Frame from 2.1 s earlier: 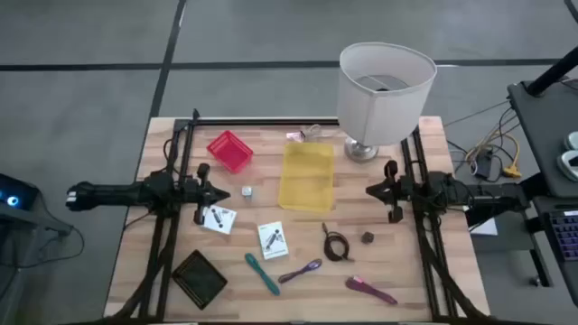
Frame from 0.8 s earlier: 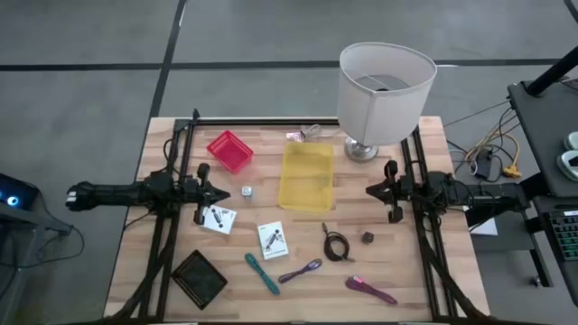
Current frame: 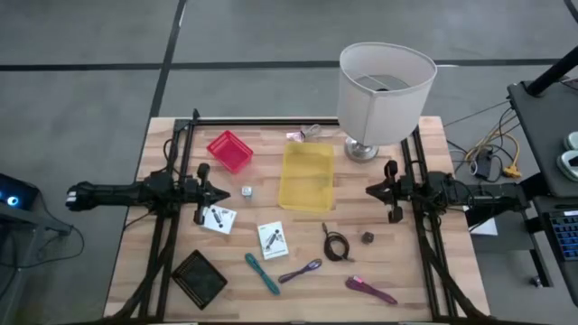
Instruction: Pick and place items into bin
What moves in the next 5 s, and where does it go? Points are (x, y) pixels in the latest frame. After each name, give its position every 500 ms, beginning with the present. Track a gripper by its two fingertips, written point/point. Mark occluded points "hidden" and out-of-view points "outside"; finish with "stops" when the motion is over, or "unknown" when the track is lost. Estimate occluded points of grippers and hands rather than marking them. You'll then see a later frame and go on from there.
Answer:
robot's left gripper: (231, 196)/(231, 196) (231, 196)/(231, 196) (231, 196)/(231, 196) (231, 196)/(231, 196) (231, 196)/(231, 196) (231, 196)/(231, 196) (231, 196)/(231, 196) (227, 188)/(227, 188) (230, 188)/(230, 191) (228, 183)/(228, 192) (228, 183)/(228, 192)
robot's right gripper: (365, 191)/(364, 190) (365, 191)/(364, 190) (365, 191)/(364, 190) (365, 191)/(364, 190) (365, 191)/(364, 190) (365, 191)/(364, 190) (365, 191)/(365, 190) (370, 185)/(370, 184) (365, 196)/(364, 185) (358, 203)/(356, 192) (357, 219)/(357, 209)

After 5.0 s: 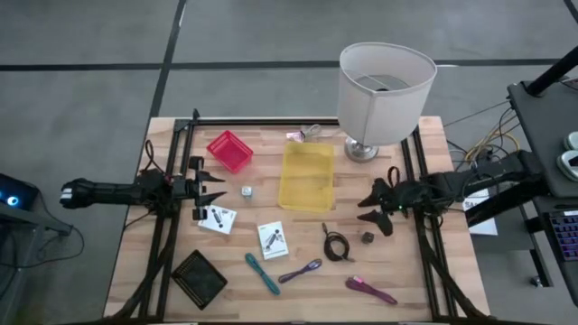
black cube plug adapter: (368, 237) hidden hidden hidden hidden hidden hidden hidden hidden hidden (327, 211)
robot's right gripper: (357, 219)/(357, 209) (367, 240)/(371, 231) (373, 247)/(377, 235) (367, 244)/(371, 232) (369, 241)/(375, 226) (366, 243)/(371, 227) (365, 245)/(370, 229) (366, 243)/(369, 230) (365, 238)/(366, 231) (348, 228)/(350, 220) (321, 218)/(324, 211)

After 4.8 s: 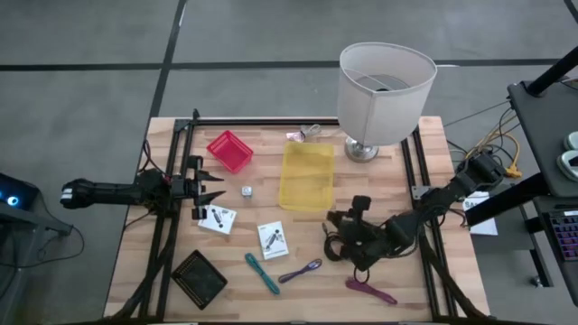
black cube plug adapter: (333, 217) (316, 202) (302, 192) (294, 191) (291, 191) (291, 191) (291, 189) (291, 189) (292, 190) (293, 190) (289, 182)
robot's left gripper: (227, 182)/(227, 191) (227, 182)/(227, 191) (231, 183)/(232, 192) (242, 191)/(243, 199) (267, 187)/(268, 193) (282, 186)/(284, 194) (286, 187)/(289, 195) (287, 187)/(290, 194) (288, 187)/(291, 194) (289, 188)/(291, 193) (290, 183)/(292, 188)
robot's right gripper: (332, 220)/(334, 212) (312, 205)/(315, 197) (299, 198)/(302, 189) (292, 196)/(294, 187) stops

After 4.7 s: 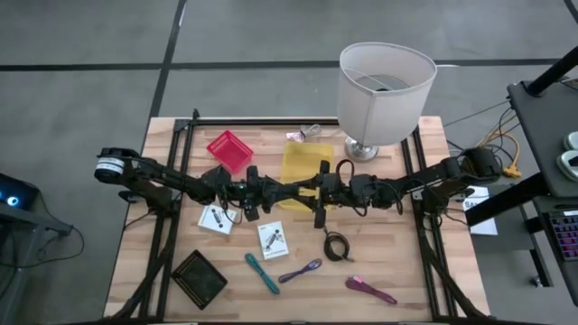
black cube plug adapter: (293, 190) (286, 176) (279, 161) (271, 148) (252, 139) hidden hidden hidden hidden hidden hidden
robot's left gripper: (289, 187)/(291, 192) (289, 180)/(291, 184) (283, 158)/(285, 163) (270, 147)/(271, 153) (248, 133)/(251, 140) (235, 138)/(239, 144) (232, 148)/(236, 155) (231, 149)/(235, 157) (240, 157)/(243, 165) (251, 182)/(250, 192) (251, 182)/(250, 191)

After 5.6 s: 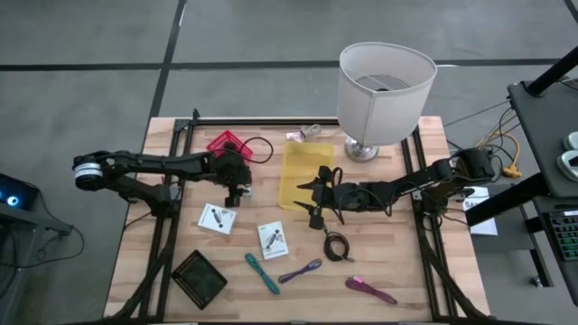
white cube plug adapter: (247, 191) (247, 191) (247, 191) (247, 191) (247, 191) (247, 192) (247, 192) (249, 185) (251, 177) hidden hidden
robot's left gripper: (250, 181)/(250, 190) (249, 182)/(249, 192) (249, 184)/(248, 193) (249, 185)/(247, 195) (250, 185)/(249, 194) (249, 189)/(247, 198) (252, 187)/(250, 196) (251, 187)/(250, 194) (249, 158)/(251, 165) (234, 149)/(237, 156) (233, 150)/(237, 159)

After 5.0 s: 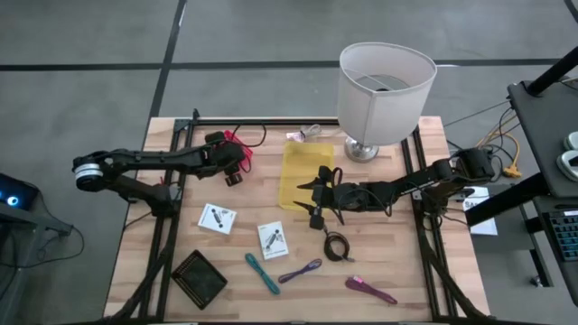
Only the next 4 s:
robot's left gripper: (233, 150)/(237, 159) (236, 148)/(241, 157) (261, 182)/(259, 193) (261, 181)/(259, 192) stops
robot's right gripper: (293, 201)/(296, 188) (293, 201)/(296, 188) (295, 206)/(296, 193) (320, 231)/(320, 219) (336, 241)/(337, 229) (336, 242)/(338, 230) (338, 244)/(339, 233) (339, 243)/(340, 234) (330, 239)/(330, 239)

